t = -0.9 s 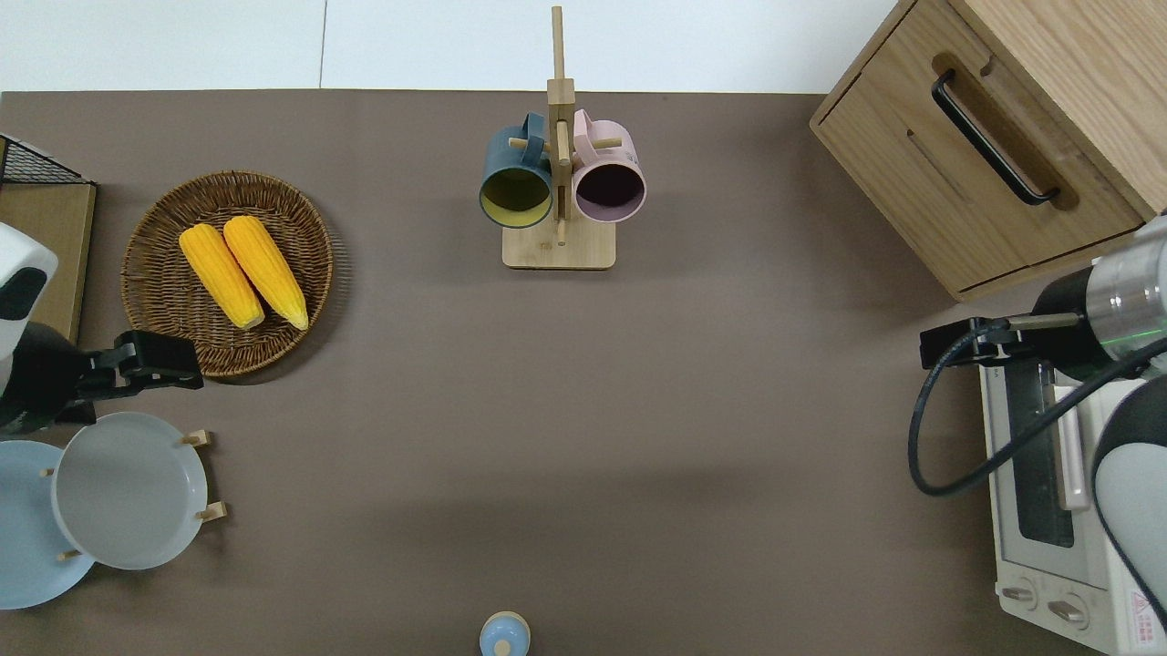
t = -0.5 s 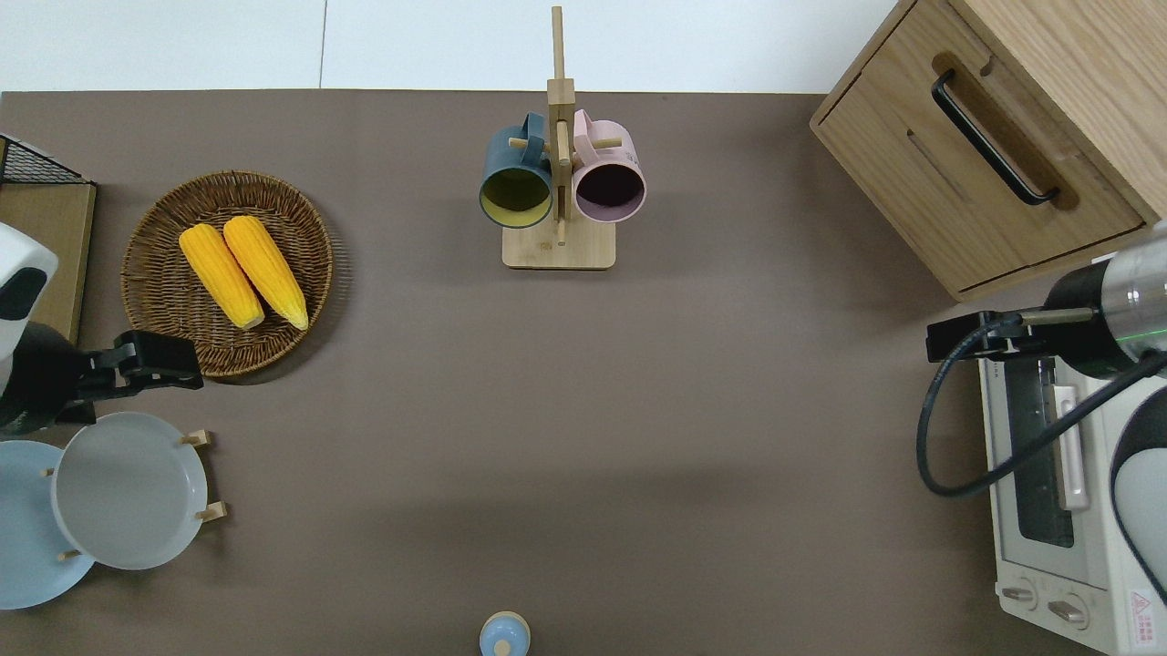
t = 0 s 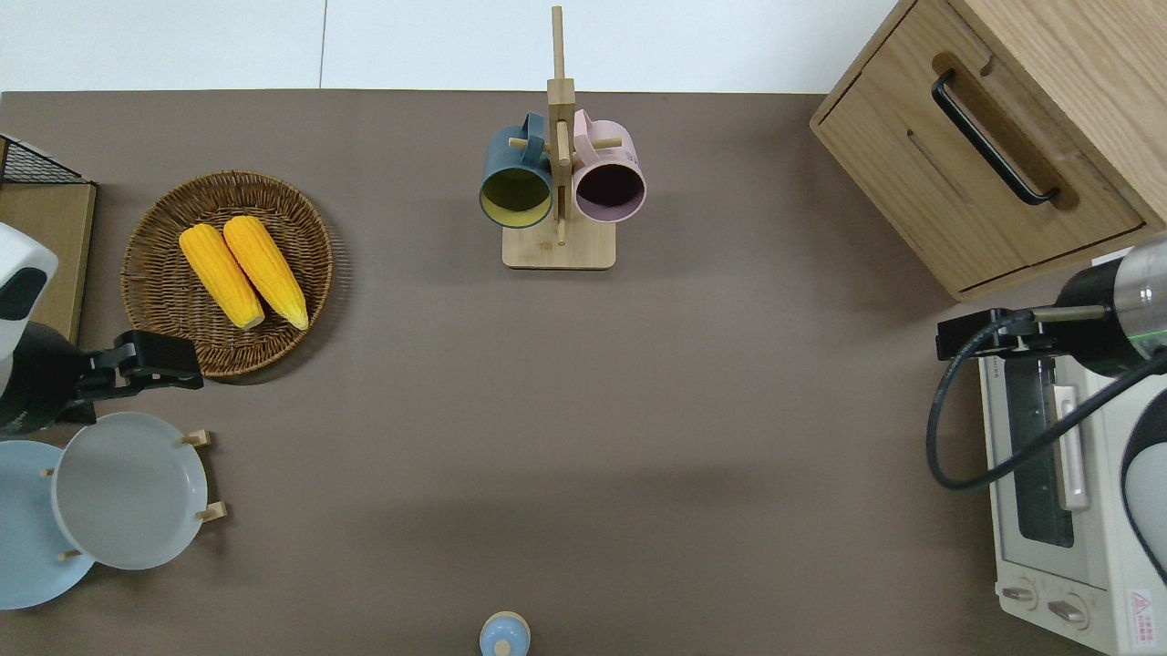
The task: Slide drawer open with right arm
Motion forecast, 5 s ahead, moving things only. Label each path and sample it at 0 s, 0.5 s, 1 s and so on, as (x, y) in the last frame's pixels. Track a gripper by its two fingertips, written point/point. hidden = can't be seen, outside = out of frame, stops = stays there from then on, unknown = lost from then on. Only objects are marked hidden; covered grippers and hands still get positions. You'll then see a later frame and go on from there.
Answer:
wooden drawer with black handle: (1083, 80) (1083, 80) (1083, 80) (1083, 80) (1083, 80) (1083, 80) (1082, 81) (1081, 83) (1079, 84) (1049, 108) (1006, 141)
small green packet: hidden hidden hidden hidden hidden hidden hidden hidden hidden (1018, 154) (967, 193)
right gripper: (937, 330)/(939, 352) (883, 325)/(886, 345) (956, 264)/(956, 281) (1002, 215)/(998, 228) (988, 166)/(986, 177) (1014, 116)/(1009, 127) (1003, 116)/(1003, 128) (990, 120)/(995, 132) (977, 124)/(986, 137) (932, 154)/(941, 166) (884, 191)/(894, 203)

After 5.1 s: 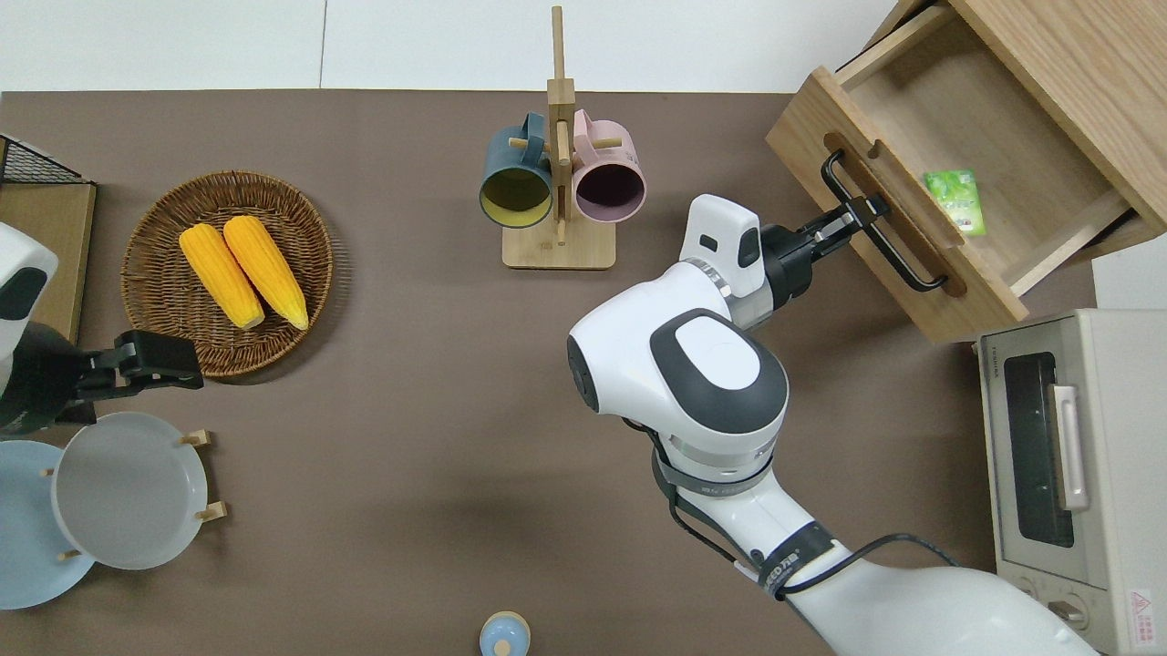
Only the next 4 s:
wooden drawer with black handle: (994, 149) (956, 178) (932, 197) (923, 204) stops
small green packet: (954, 204) (914, 237) (888, 259) (879, 264) stops
right gripper: (872, 200)/(881, 213) (830, 237)/(839, 250) (802, 262)/(810, 275) (821, 264)/(823, 275) (808, 279)/(810, 288) (770, 324)/(772, 334) (810, 352)/(810, 368) (779, 364)/(781, 385) (889, 352)/(890, 375)

